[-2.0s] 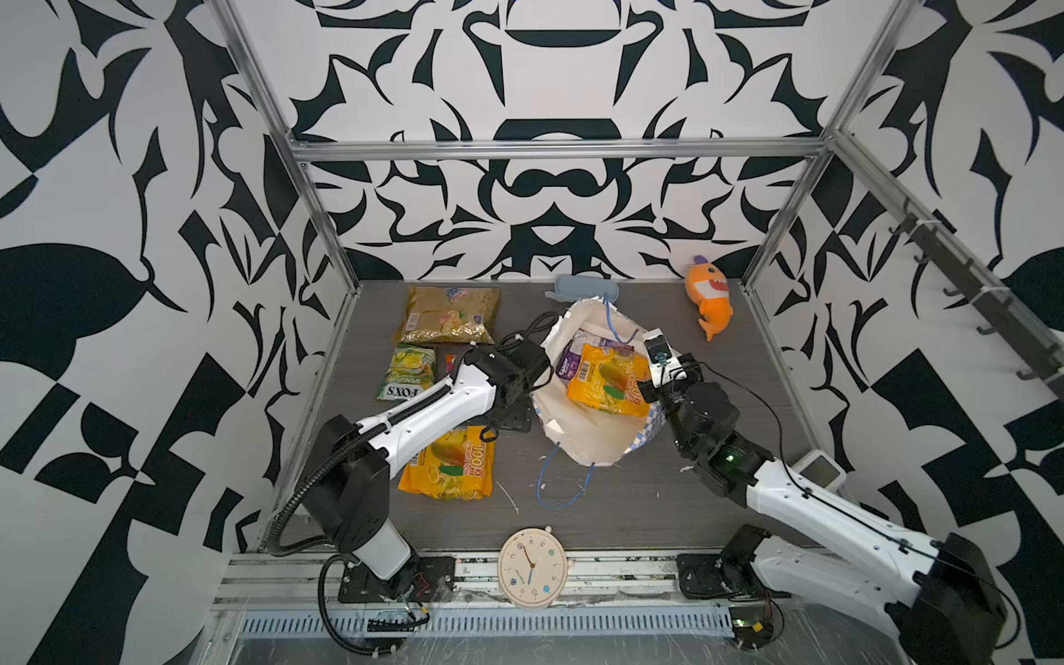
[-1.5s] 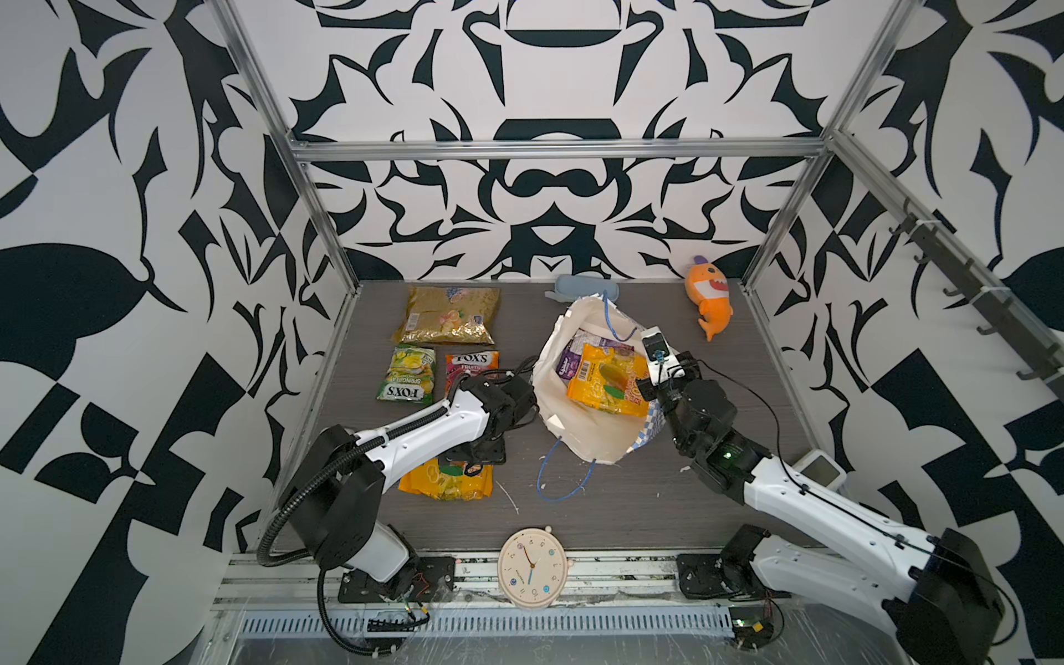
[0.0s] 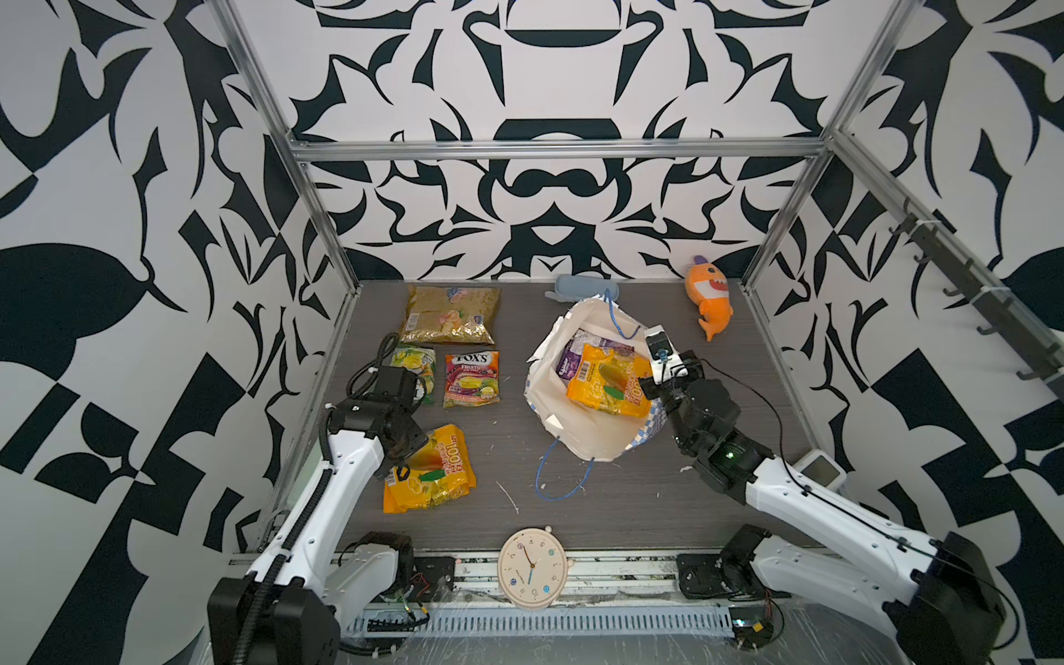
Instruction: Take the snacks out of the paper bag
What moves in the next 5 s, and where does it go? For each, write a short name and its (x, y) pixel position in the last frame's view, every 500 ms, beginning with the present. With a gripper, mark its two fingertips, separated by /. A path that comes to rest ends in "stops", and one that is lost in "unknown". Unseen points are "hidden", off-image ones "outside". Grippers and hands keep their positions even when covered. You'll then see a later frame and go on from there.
blue checkered paper bag: (595, 381) (595, 381) (594, 381) (594, 379) (595, 378) (594, 378) (592, 379) (596, 376) (605, 372) (613, 367) (614, 366)
yellow snack pouch: (431, 469) (429, 469) (418, 461) (414, 462) (410, 463) (407, 461) stops
left gripper: (421, 449)/(409, 459) (427, 446)/(415, 457) (432, 425)/(420, 434) (454, 441)/(439, 449) (481, 447)/(465, 457) (523, 404)/(510, 421) (565, 361)/(556, 385) (594, 361)/(585, 384) (604, 368)/(593, 389) (615, 374)/(602, 395) (613, 361)/(602, 379)

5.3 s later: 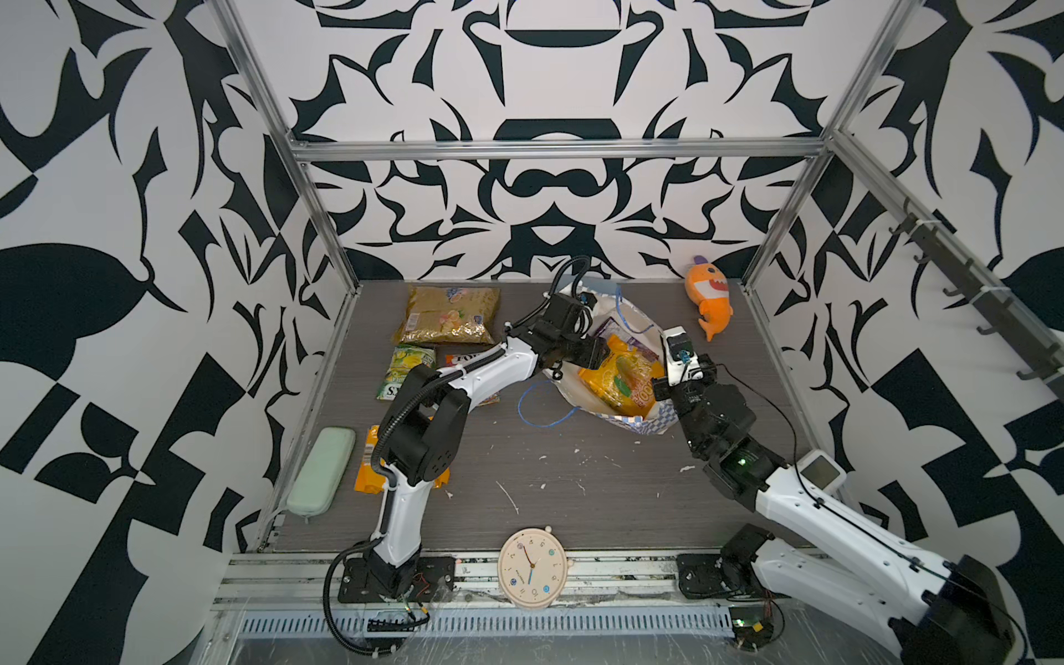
purple snack packet: (614, 359) (622, 359) (625, 364) (626, 367) stops
left gripper: (610, 349)/(600, 366) (625, 361)/(615, 377) (632, 367)/(620, 384) (628, 367)/(616, 385) (625, 367)/(612, 386) (619, 354)/(607, 374) (637, 371)/(625, 389) (637, 372)/(625, 389) (636, 364)/(622, 382) (633, 362)/(618, 380) (619, 374)/(608, 392)

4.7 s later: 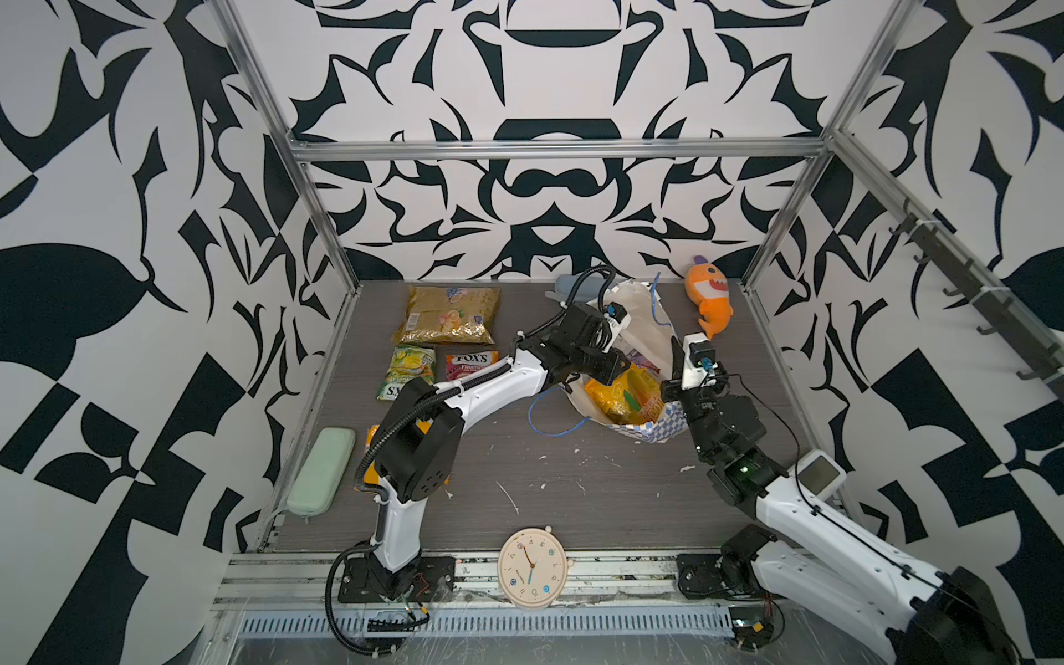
blue checkered paper bag: (628, 366) (617, 382) (614, 391) (617, 389) (620, 380) (619, 376) (620, 375) (622, 373) (626, 370) (629, 367) (633, 365)
yellow snack pouch: (625, 392) (629, 397) (625, 397) (622, 396) (623, 397) (623, 399) (625, 399) (623, 389) (618, 371) (607, 348) (596, 325)
left gripper: (630, 364)/(617, 382) (612, 381)/(601, 399) (618, 382)/(608, 400) (630, 381)/(620, 398) (633, 392)/(624, 407) (633, 391)/(625, 405) (626, 391)/(620, 401) (617, 377)/(613, 385) (607, 357)/(603, 364) (590, 337)/(587, 345) (574, 318)/(570, 326)
right gripper: (667, 381)/(673, 377) (664, 381)/(670, 377) (657, 387)/(662, 383) (652, 387)/(657, 383) (651, 375)/(656, 372) (649, 367)/(654, 364) (654, 365)/(659, 362) (660, 363)/(665, 359) (665, 360)/(670, 357) (672, 356)/(677, 352) (680, 352)/(685, 348)

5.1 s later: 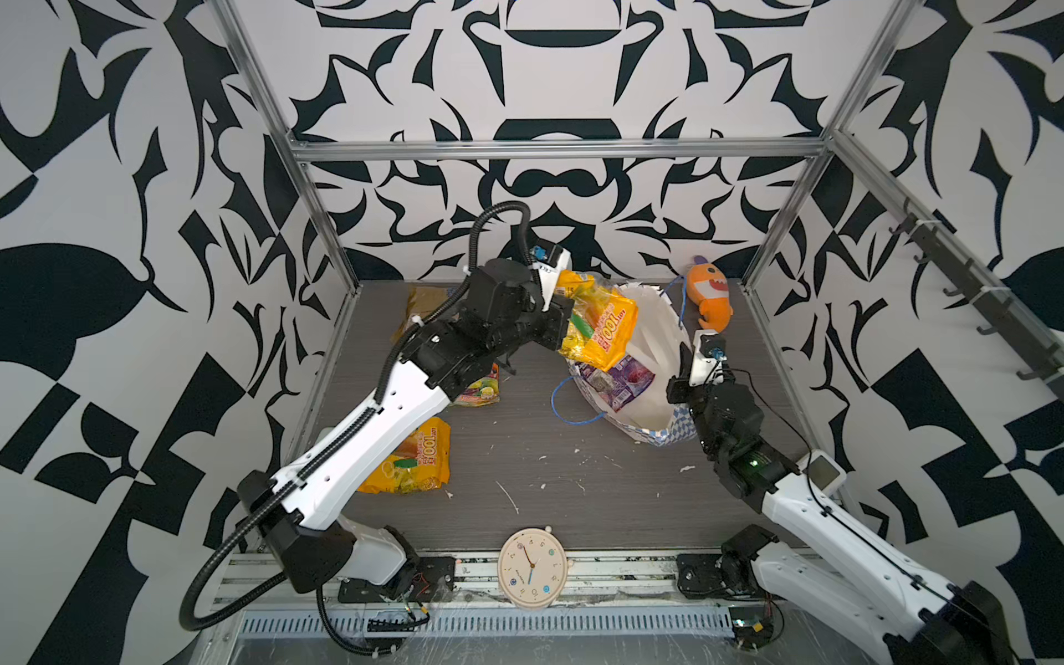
yellow snack pouch: (593, 321) (507, 334) (497, 424) (500, 428) (501, 431) (500, 431) (499, 432) (499, 434) stops
left gripper: (570, 314)/(567, 323) (489, 339)/(487, 347) (494, 409)/(492, 417) (495, 414)/(491, 425) (505, 397)/(501, 413) (537, 376)/(532, 397) (532, 401)/(525, 416) (518, 405)/(510, 420) (543, 396)/(536, 413) (540, 402)/(530, 416) (537, 338)/(528, 362)

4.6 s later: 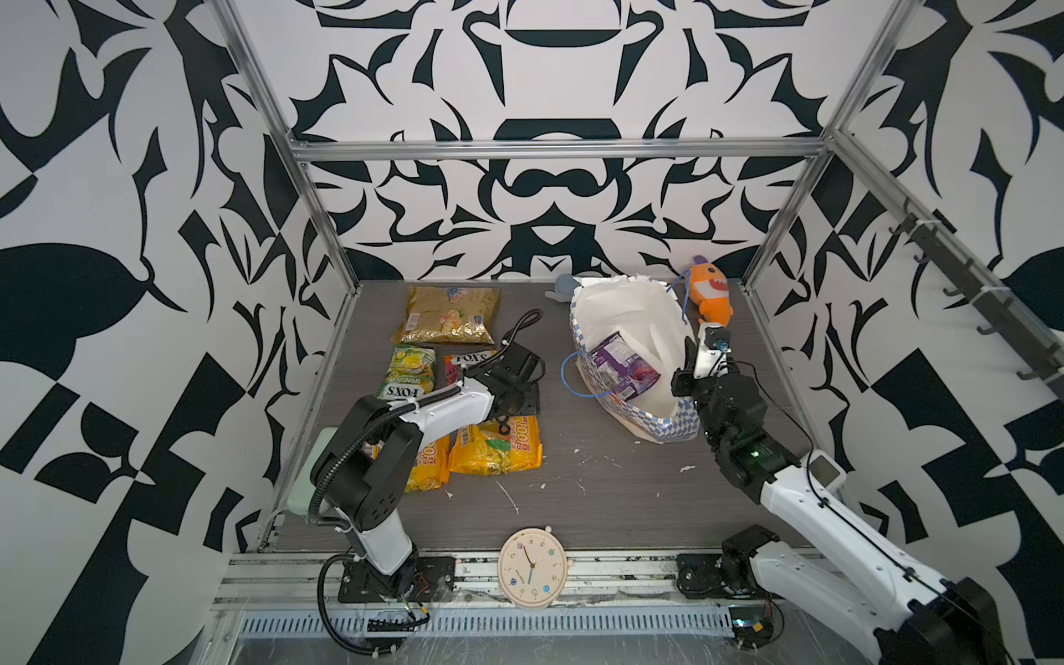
blue checkered paper bag: (635, 359) (629, 360) (619, 371) (614, 377) (612, 377) (607, 379) (606, 380) (605, 380) (606, 378) stops
purple snack packet: (623, 366) (622, 367) (614, 371) (611, 376) (609, 381) (598, 389) (604, 393) stops
left gripper: (537, 404)/(527, 417) (537, 322)/(528, 348) (567, 317)/(557, 344) (600, 349)/(587, 372) (605, 362)/(593, 383) (605, 369)/(595, 389) (610, 373)/(600, 393) (615, 378)/(605, 397) (612, 377)/(602, 395) (612, 360)/(600, 380) (616, 353)/(603, 374)
right gripper: (685, 344)/(690, 342) (674, 350)/(679, 347) (651, 364)/(656, 361) (646, 367)/(651, 364) (648, 363)/(653, 360) (640, 364)/(645, 361) (638, 360)/(643, 357) (636, 358)/(641, 355) (637, 357)/(642, 353) (644, 356)/(649, 352) (650, 358)/(655, 354)

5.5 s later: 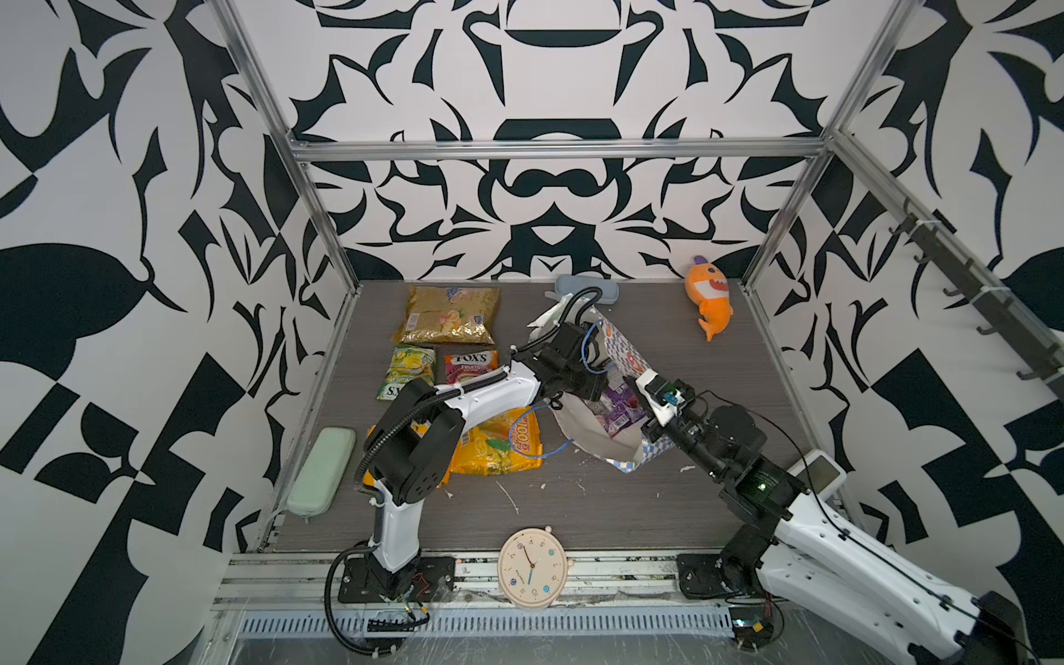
blue checkered paper bag: (605, 387) (607, 390) (607, 380) (610, 379) (616, 378) (624, 376) (631, 372) (642, 367) (671, 348) (689, 331) (675, 321)
purple snack packet: (614, 404) (612, 409) (615, 414) (617, 410) (619, 398) (622, 376) (617, 362) (611, 328) (571, 317) (538, 345) (532, 356)
left gripper: (609, 382)/(597, 401) (618, 388)/(606, 404) (632, 397)/(621, 410) (630, 394)/(619, 408) (624, 378)/(617, 389) (620, 356)/(615, 364) (614, 343)/(609, 351) (600, 314)/(597, 322) (550, 309)/(548, 317) (527, 336)/(526, 344) (527, 344)/(524, 357)
right gripper: (627, 382)/(632, 379) (621, 389)/(626, 385) (621, 378)/(626, 373) (633, 366)/(638, 363) (648, 359)/(653, 356) (662, 354)/(667, 351) (676, 350)/(681, 347) (693, 345)/(698, 341) (701, 335)/(707, 332) (709, 317)/(716, 313) (713, 293)/(720, 291)

